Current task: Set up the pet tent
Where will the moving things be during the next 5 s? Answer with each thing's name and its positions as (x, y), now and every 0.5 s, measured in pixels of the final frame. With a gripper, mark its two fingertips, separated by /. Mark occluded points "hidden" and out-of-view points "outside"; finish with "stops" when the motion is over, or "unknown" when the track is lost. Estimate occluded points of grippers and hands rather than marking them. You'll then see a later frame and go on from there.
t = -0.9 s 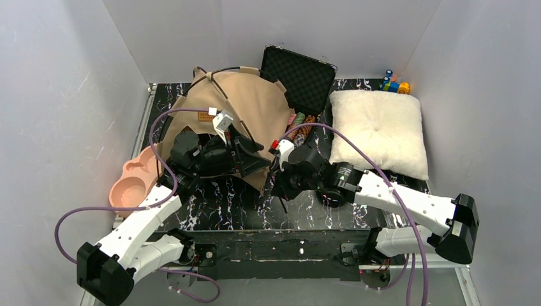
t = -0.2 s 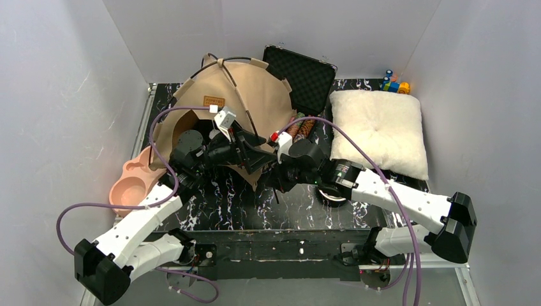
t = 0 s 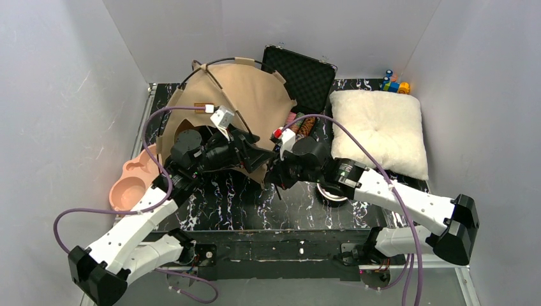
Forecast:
tan fabric pet tent: (227, 118) (220, 107) (224, 103) (226, 102) (225, 103) (224, 104) (225, 103) (223, 99) (215, 99) (217, 119) (218, 123)
robot's left gripper: (261, 140)/(275, 154) (236, 146)/(256, 159) (228, 155)/(250, 163) (228, 163)/(246, 159) (236, 157)/(249, 151) (241, 150)/(248, 146) (246, 147)/(246, 147) (245, 154)/(245, 154) (242, 156)/(242, 156) (241, 166)/(241, 166) (242, 169)/(242, 169)
robot's right gripper: (267, 176)/(268, 176) (270, 154)/(270, 154) (270, 150)/(270, 150) (270, 150)/(270, 150) (269, 151)/(269, 151) (269, 151)/(269, 151) (267, 150)/(268, 150) (258, 139)/(259, 139) (251, 134)/(252, 134) (253, 163)/(263, 160) (274, 193)/(286, 187)

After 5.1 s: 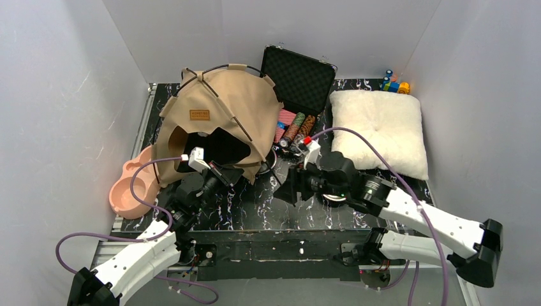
tan fabric pet tent: (218, 123) (218, 124) (218, 125) (218, 124) (214, 115) (207, 112) (199, 114) (186, 123) (180, 130) (176, 134) (174, 135)
robot's right gripper: (273, 193)/(285, 187) (285, 198)/(296, 193) (284, 202)/(289, 199) (287, 202)/(287, 202) (267, 180)/(267, 180) (256, 167)/(256, 167) (254, 160)/(254, 160) (252, 157)/(252, 157) (248, 154)/(248, 154) (245, 152)/(245, 152) (243, 151)/(243, 151)

